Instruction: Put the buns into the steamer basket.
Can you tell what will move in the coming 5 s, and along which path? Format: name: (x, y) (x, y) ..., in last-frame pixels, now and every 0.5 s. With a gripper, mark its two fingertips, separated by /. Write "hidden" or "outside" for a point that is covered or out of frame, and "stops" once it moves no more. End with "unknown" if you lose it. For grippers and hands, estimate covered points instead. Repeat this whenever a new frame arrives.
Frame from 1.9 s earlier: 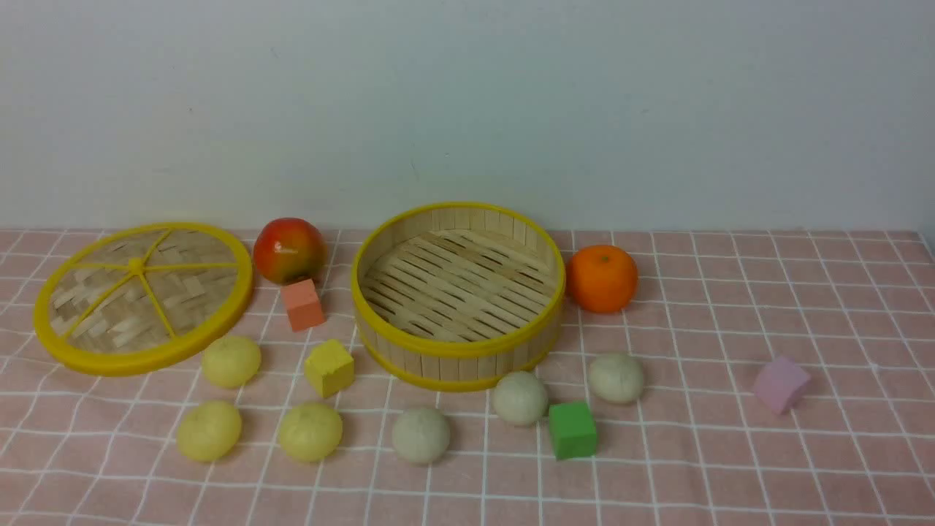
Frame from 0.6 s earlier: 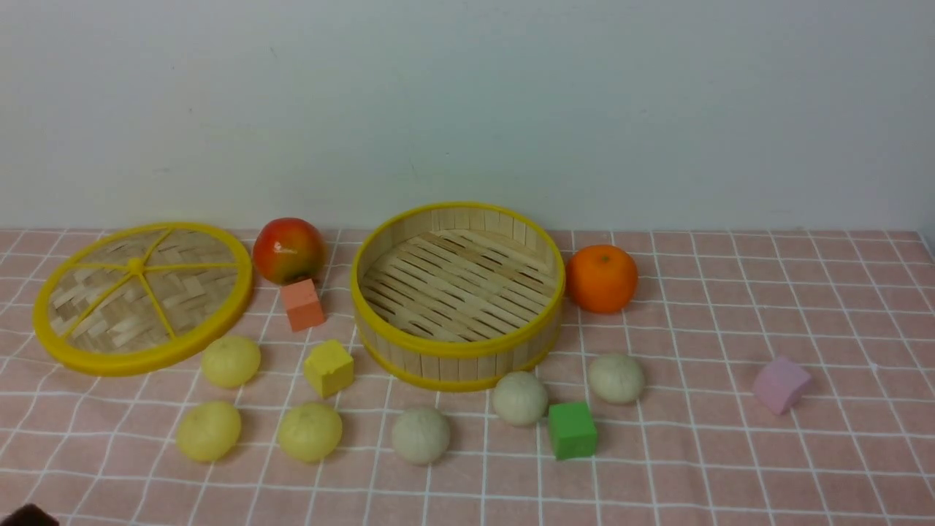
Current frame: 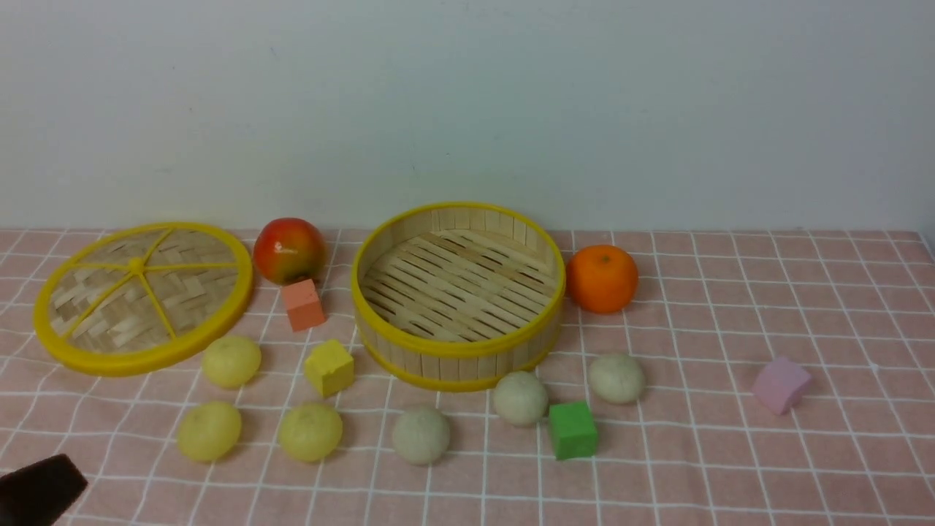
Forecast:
yellow bun: (231, 361) (231, 361) (231, 361) (231, 361) (231, 361) (231, 363) (230, 362) (252, 344) (389, 264) (393, 286) (396, 285)
robot's left gripper: (51, 479)/(59, 471) (164, 462)/(165, 462) (218, 433)/(218, 433) (211, 364)/(211, 364) (206, 341)/(232, 342) (210, 330)/(239, 331) (215, 350)/(240, 351) (239, 324)/(239, 324) (391, 250)/(391, 250) (388, 273)/(396, 275) (332, 221)/(381, 229)

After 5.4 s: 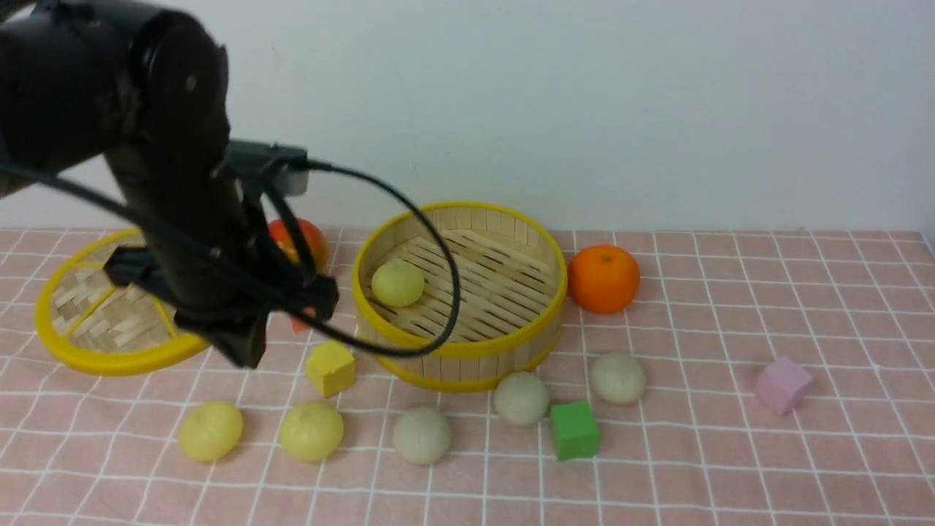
yellow bun: (209, 431) (209, 431) (209, 431) (209, 431) (211, 432) (213, 432) (246, 379) (333, 310) (438, 305) (433, 314) (428, 323)
robot's left gripper: (250, 350)/(250, 350) (170, 406)/(192, 405) (181, 410)/(215, 410) (168, 414)/(204, 415) (181, 412)/(215, 412) (188, 416)/(219, 416) (209, 415)/(210, 415) (346, 272)/(346, 272) (440, 289)/(441, 289) (419, 307)/(426, 309) (378, 251)/(431, 262)

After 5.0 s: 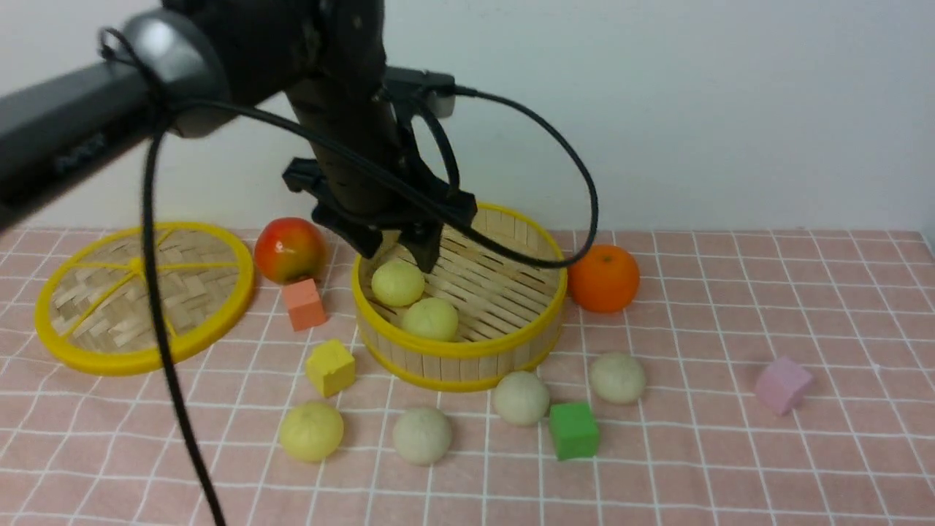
yellow bun: (310, 431) (310, 431) (310, 431) (313, 434) (333, 379) (461, 311) (489, 311) stops
robot's left gripper: (378, 251)/(431, 262) (305, 414)/(317, 417) (282, 399)/(318, 404) (295, 418)/(329, 423) (310, 409)/(311, 409) (491, 267)/(492, 267) (492, 301)/(492, 301) (477, 293)/(505, 302) (411, 265)/(424, 269) (401, 408)/(416, 412) (416, 411)/(447, 420)

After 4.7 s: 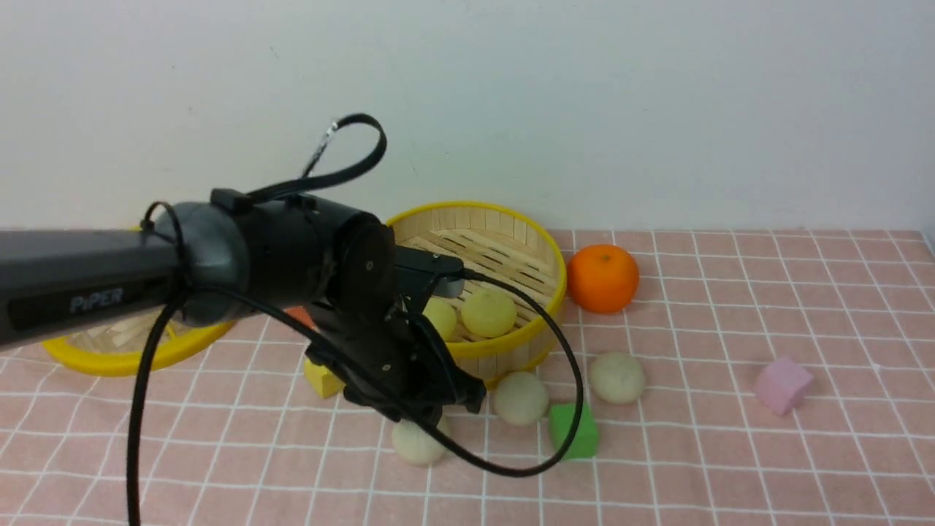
white bun: (421, 435) (424, 435) (440, 314) (437, 278) (434, 242) (433, 233) (434, 243) stops
robot's left gripper: (408, 411)/(438, 419) (418, 417)/(443, 424) (441, 304)/(442, 304) (436, 217)/(437, 217) (440, 212)/(441, 212) (439, 231)/(444, 232) (417, 212)/(452, 221) (339, 105)/(339, 105) (219, 285)/(219, 285) (160, 386)/(160, 386) (165, 416)/(165, 416)

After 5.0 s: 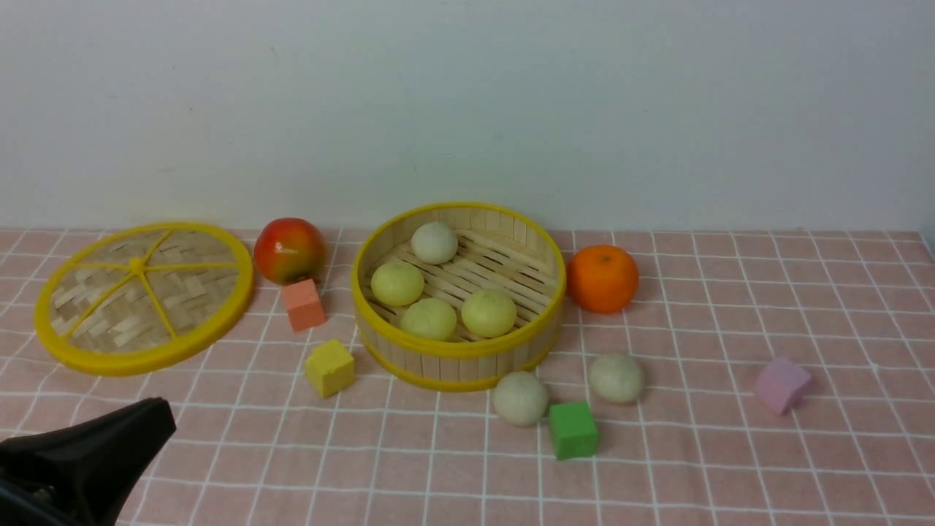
white bun: (617, 378) (617, 378) (617, 378) (617, 378) (617, 378) (567, 326) (517, 273) (478, 234) (479, 251) stops
robot's right gripper: outside (741, 387)/(742, 387) (621, 352)/(638, 347) (599, 362)/(628, 355) (606, 356)/(634, 350) (604, 364)/(622, 359) (569, 231)/(571, 230) (478, 216)/(480, 216) (479, 237)/(487, 237) (470, 184)/(509, 183) (531, 352)/(555, 344)

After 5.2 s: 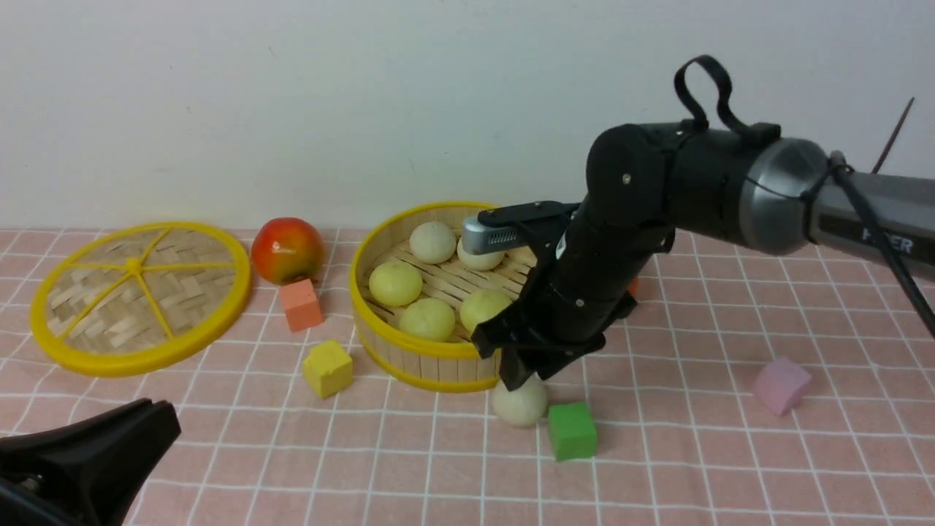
white bun: (520, 399) (519, 396) (518, 376) (512, 271) (531, 264) (526, 271) (521, 274) stops
robot's right gripper: (504, 381)/(535, 372) (489, 380)/(520, 372) (510, 384)/(513, 383) (510, 238)/(512, 238) (531, 247)/(533, 246) (524, 262)/(528, 261) (515, 228)/(551, 220) (771, 154)/(783, 151) outside outside outside

